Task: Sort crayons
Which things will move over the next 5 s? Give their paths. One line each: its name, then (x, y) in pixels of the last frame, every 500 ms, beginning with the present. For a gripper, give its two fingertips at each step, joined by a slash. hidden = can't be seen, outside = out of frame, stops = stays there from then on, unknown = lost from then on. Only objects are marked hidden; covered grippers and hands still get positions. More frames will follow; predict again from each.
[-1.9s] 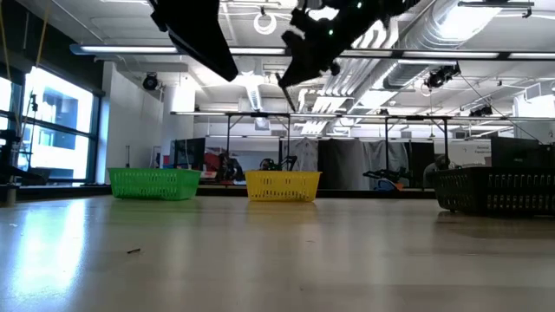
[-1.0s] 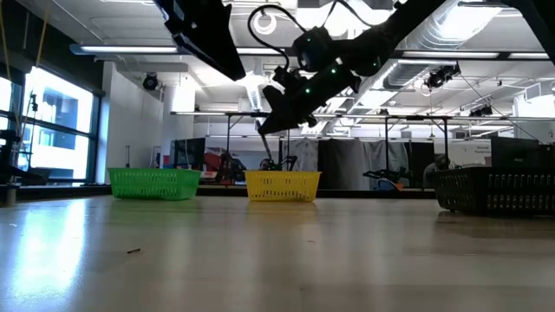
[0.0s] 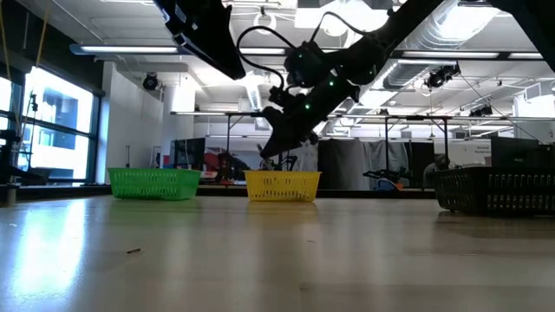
robot's left gripper: (239, 77)/(242, 77) (239, 77)/(243, 77) (239, 78)/(242, 77) (232, 79)/(233, 73) (244, 76)/(236, 61) (267, 36)/outside (387, 13)/outside (468, 24)/outside (463, 118)/(459, 91) outside outside
robot's right gripper: (264, 154)/(264, 154) (271, 163)/(272, 163) (281, 159)/(286, 160) (363, 78)/(365, 86) (451, 24)/(450, 38) outside outside outside outside outside outside

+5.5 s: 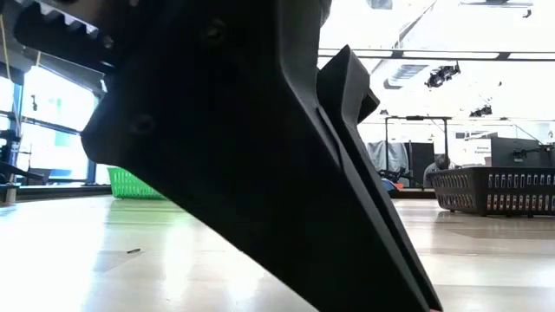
orange crayon: hidden (438, 310) (513, 289) (507, 262) (512, 258) (511, 205) (503, 148) (494, 102) (486, 51) (484, 71) (482, 90)
robot's left gripper: outside outside (399, 299)/(399, 299) (402, 275)/(402, 275) (434, 262)/(434, 262) (448, 214)/(448, 214) (449, 150)/(449, 150) (450, 106)/(450, 106) (445, 71)/(445, 71) (442, 110)/(442, 110) (443, 115)/(443, 115)

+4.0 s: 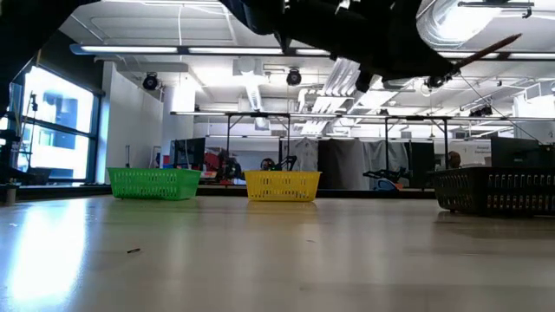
orange crayon: (486, 51) (484, 71) (482, 90) (482, 102) hidden hidden hidden hidden hidden hidden hidden
robot's left gripper: (445, 71)/(445, 71) (442, 110)/(442, 110) (443, 115)/(443, 115) (443, 116)/(443, 116) (440, 117)/(446, 115) (440, 117)/(446, 115) (415, 90)/(420, 86) (306, 23)/(307, 16) outside stops
robot's right gripper: outside outside outside outside outside outside outside (487, 89)/(481, 86) (424, 106)/(422, 112) (435, 36)/(426, 48) (430, 40)/(425, 48)

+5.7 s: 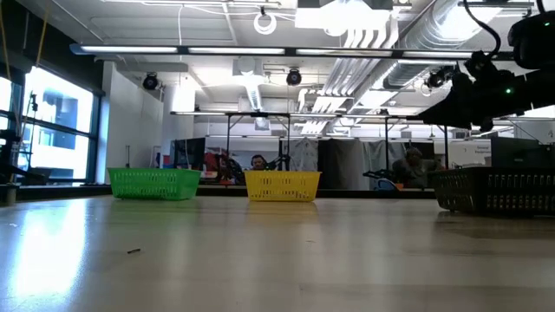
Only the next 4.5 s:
robot's left gripper: outside outside outside outside (171, 32)/(165, 26) (118, 81)/(111, 77) (107, 76)/(99, 70) (106, 60)/(98, 53) (107, 48)/(99, 41) (107, 48)/(99, 41)

